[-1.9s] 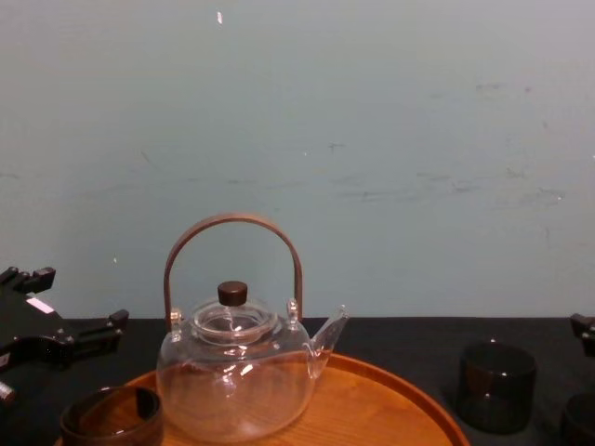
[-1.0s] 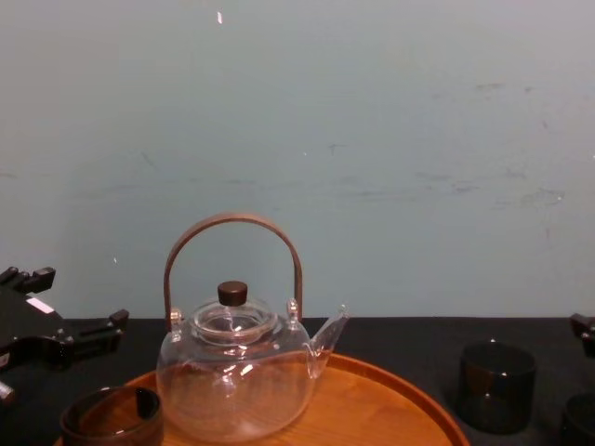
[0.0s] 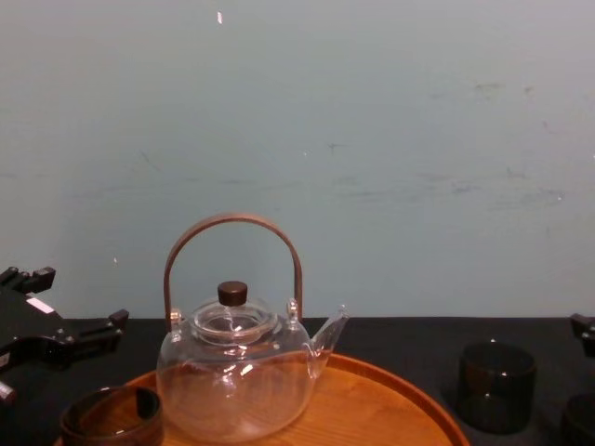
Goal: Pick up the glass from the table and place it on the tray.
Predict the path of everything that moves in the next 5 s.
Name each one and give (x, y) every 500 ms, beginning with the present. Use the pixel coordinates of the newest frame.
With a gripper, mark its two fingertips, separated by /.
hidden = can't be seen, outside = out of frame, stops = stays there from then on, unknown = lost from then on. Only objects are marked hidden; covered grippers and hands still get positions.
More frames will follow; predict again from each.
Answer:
right gripper: (575, 323)/(593, 292) (572, 323)/(593, 292) (561, 357)/(593, 324) (557, 394)/(593, 359) (564, 425)/(593, 388) (570, 439)/(593, 401) outside outside outside outside outside

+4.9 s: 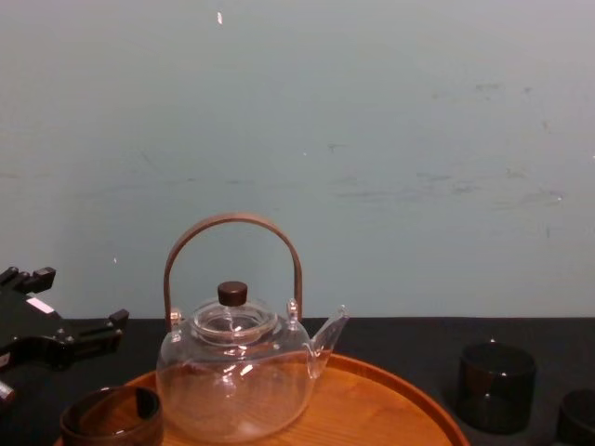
dark smoked glass cup: (580, 421) (574, 413) (569, 404) (552, 399) (489, 408) (427, 417) (382, 425) (364, 431) (346, 437) (341, 439) (339, 440)
right gripper: outside outside outside (519, 421)/(574, 387) (456, 431)/(509, 401) (394, 440)/(444, 415) (349, 444)/(398, 427) (333, 444)/(383, 436) (316, 444)/(368, 444) stops

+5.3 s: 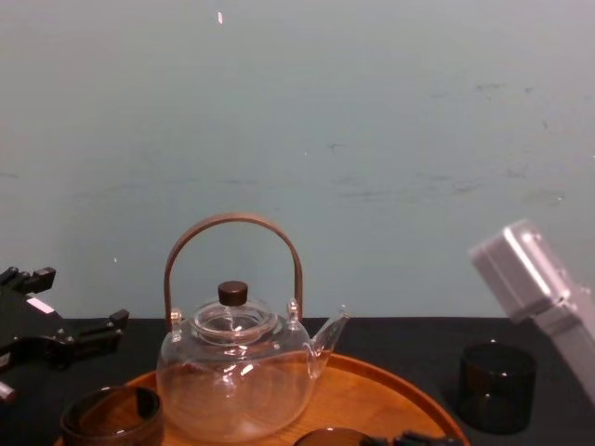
right gripper: (312, 444)/(364, 444) (392, 433)/(447, 420) (471, 420)/(530, 395) (521, 404)/(581, 372) (528, 382)/(587, 355) (512, 369)/(571, 345) (494, 371)/(551, 346) (479, 373)/(536, 346) (469, 375)/(525, 347) (465, 381)/(519, 352) (464, 384)/(516, 356)

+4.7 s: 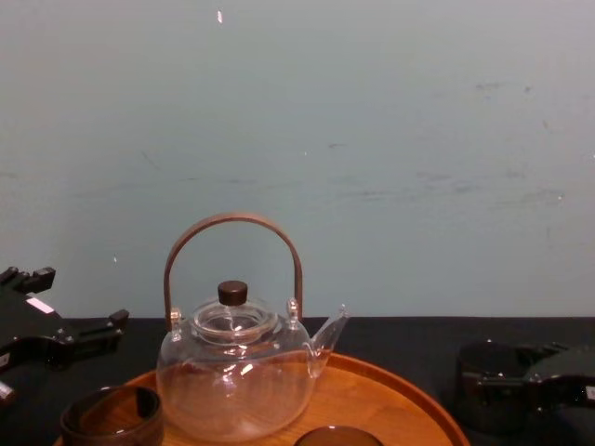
dark smoked glass cup: (493, 387) (491, 387) (490, 387) (490, 386) (491, 385) (490, 374) (485, 358) (456, 358) (425, 362) (402, 366) (378, 370)
right gripper: (464, 384)/(517, 355) (464, 385)/(516, 356) (465, 385)/(515, 357) (465, 384)/(515, 357) (466, 381)/(516, 355) (467, 371)/(516, 345) (462, 357)/(511, 329) (434, 358)/(482, 328) (403, 363)/(450, 330) (379, 367)/(426, 332) (356, 371)/(403, 334)

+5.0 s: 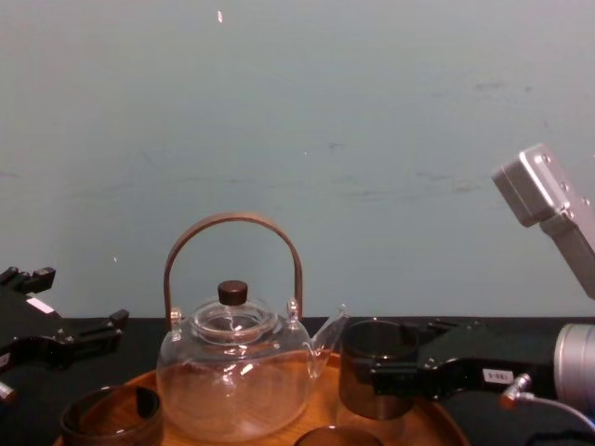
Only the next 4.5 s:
dark smoked glass cup: (378, 370) (375, 377) (375, 388) (375, 395) stops
right gripper: (356, 371)/(403, 334) (353, 379)/(400, 342) (353, 391)/(400, 354) (353, 399)/(400, 361) (353, 400)/(401, 361) (358, 391)/(408, 352) (379, 351)/(431, 312) (445, 326)/(497, 292) (503, 331)/(546, 298) (561, 335)/(593, 304)

